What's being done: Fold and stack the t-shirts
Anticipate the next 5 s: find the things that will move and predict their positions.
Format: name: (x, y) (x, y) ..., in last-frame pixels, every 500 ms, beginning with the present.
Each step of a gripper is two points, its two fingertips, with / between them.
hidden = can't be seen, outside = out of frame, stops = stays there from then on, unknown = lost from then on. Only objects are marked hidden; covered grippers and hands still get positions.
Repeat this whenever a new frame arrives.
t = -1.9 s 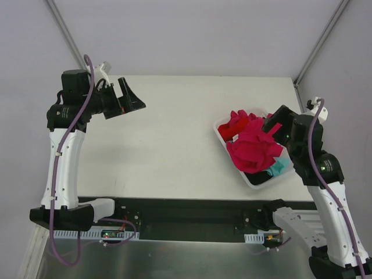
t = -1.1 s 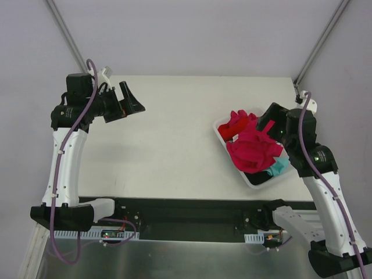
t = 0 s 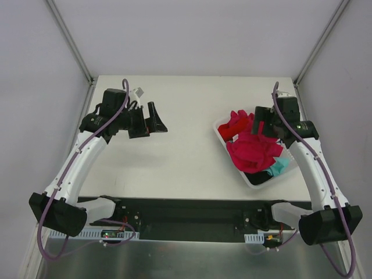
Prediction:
white plastic laundry basket: (255, 148) (255, 148) (255, 148) (258, 137) (262, 127) (290, 114) (294, 112) (294, 112) (294, 112) (294, 112) (293, 105)
crimson pink t-shirt: (256, 145) (256, 145) (256, 145) (258, 134) (261, 123) (287, 110) (290, 108) (290, 108) (291, 108) (291, 108) (291, 100)
robot's left gripper: (150, 133)/(166, 128) (144, 131)/(162, 126) (130, 134)/(149, 128) (126, 137)/(145, 131) (124, 138)/(144, 131) (124, 135)/(144, 127) (124, 130)/(144, 123) (125, 132)/(145, 126) (122, 134)/(142, 128) stops
robot's right gripper: (254, 129)/(275, 132) (209, 128)/(228, 119) (209, 147)/(226, 142) (222, 144)/(225, 143) (229, 121)/(231, 121) (259, 101)/(261, 101) (253, 93)/(269, 91) (255, 140)/(269, 140) (255, 129)/(267, 129) (262, 135)/(275, 134) (266, 128)/(268, 127)

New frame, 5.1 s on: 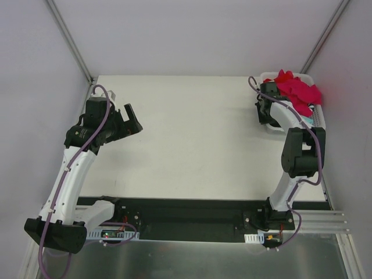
robot's left gripper: (121, 134)/(141, 127) (120, 126)/(141, 120) (121, 124)/(142, 118) (127, 120)/(147, 115) (127, 119)/(147, 114) (125, 121)/(144, 115) (129, 120)/(148, 114) (129, 130)/(147, 122) (129, 146)/(147, 137) (131, 143)/(148, 134) (131, 142)/(148, 133)
robot's right gripper: (266, 123)/(268, 123) (256, 120)/(271, 117) (266, 99)/(290, 99) (273, 130)/(295, 139) (275, 110)/(298, 118) (263, 97)/(283, 105) (263, 114)/(283, 121) (250, 126)/(271, 132) (236, 143)/(256, 147) (221, 117)/(239, 122) (219, 138)/(239, 141)

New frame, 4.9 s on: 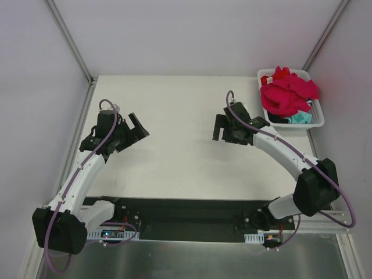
white plastic laundry basket: (290, 98) (290, 98) (290, 98) (290, 98) (290, 98) (290, 98) (290, 98) (290, 98) (290, 98) (290, 99) (280, 104)
crimson pink t-shirt: (288, 94) (288, 94) (288, 94) (288, 94) (288, 94) (288, 94) (288, 94) (288, 94) (288, 94) (288, 95) (280, 100)
robot's left gripper: (131, 143)/(148, 133) (131, 142)/(148, 133) (131, 141)/(148, 132) (131, 137)/(149, 129) (131, 136)/(148, 127) (130, 135)/(148, 126) stops
robot's right gripper: (215, 138)/(234, 141) (245, 113)/(265, 117) (255, 112)/(275, 115) (263, 102)/(283, 108) (273, 92)/(292, 100) (272, 96)/(287, 102) (279, 100)/(282, 100) (276, 94)/(296, 100) (266, 124)/(286, 129) (252, 117)/(271, 119) (259, 127)/(261, 127)

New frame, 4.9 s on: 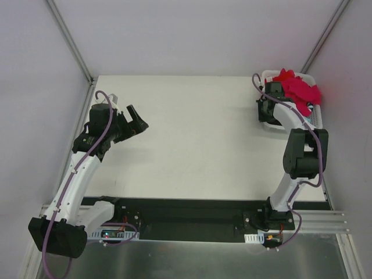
white plastic laundry basket: (291, 101) (240, 116) (221, 120) (254, 109) (287, 98) (290, 95) stops
crimson pink t-shirt: (290, 97) (239, 112) (221, 117) (254, 105) (287, 93) (289, 90) stops
robot's left gripper: (129, 132)/(147, 125) (128, 133)/(146, 126) (125, 133)/(143, 125) (124, 135)/(142, 127) (122, 135)/(141, 127) (121, 133)/(139, 125) (121, 127)/(140, 119) (124, 129)/(141, 118) (123, 130)/(140, 120) (120, 129)/(138, 119) (116, 131)/(135, 121)
robot's right gripper: (262, 121)/(263, 121) (214, 164)/(216, 162) (202, 167)/(211, 161) (215, 155)/(217, 154) (258, 117)/(260, 117) (258, 116)/(268, 113) (270, 93)/(296, 92) (229, 131)/(248, 135) (267, 84)/(288, 91) (272, 91)/(291, 93) (267, 100)/(285, 100)

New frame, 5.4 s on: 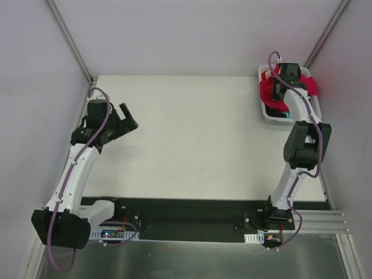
crimson pink t-shirt: (287, 90) (288, 88) (296, 69) (250, 91) (204, 114) (174, 129) stops
robot's left gripper: (118, 133)/(137, 124) (117, 131)/(136, 123) (119, 126)/(138, 118) (116, 115)/(136, 107) (102, 121)/(124, 113) (109, 138)/(129, 127) (118, 157)/(135, 145) (122, 155)/(138, 142) (125, 154)/(141, 141) (126, 152)/(141, 140) (128, 151)/(143, 140)
robot's right gripper: (279, 98)/(279, 98) (286, 89)/(286, 89) (312, 32)/(312, 32) (251, 16)/(251, 16) (192, 82)/(192, 82) (183, 121)/(183, 121) (180, 126)/(181, 125) (189, 114)/(207, 107) (198, 146)/(216, 142) (195, 136)/(214, 134) (184, 126)/(203, 125)

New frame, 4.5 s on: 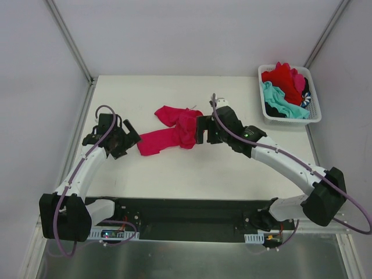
crimson pink t-shirt: (173, 130) (173, 130) (173, 130) (173, 130) (173, 130) (167, 131) (160, 129) (176, 131) (193, 140) stops
robot's left gripper: (126, 152)/(141, 140) (129, 151)/(143, 140) (132, 152)/(144, 143) (137, 157)/(145, 150) (143, 151)/(143, 151) (133, 127)/(134, 127) (127, 139)/(128, 139) (95, 83)/(96, 83) (121, 138)/(121, 137) (124, 152)/(125, 151) (126, 145)/(126, 145)
robot's right gripper: (195, 136)/(214, 134) (183, 125)/(202, 124) (180, 118)/(199, 114) (187, 130)/(207, 128) (186, 131)/(206, 130) (168, 145)/(187, 138) (179, 126)/(179, 126) (247, 67)/(247, 67) (226, 145)/(226, 145) (207, 137)/(225, 135) (238, 176)/(254, 181)

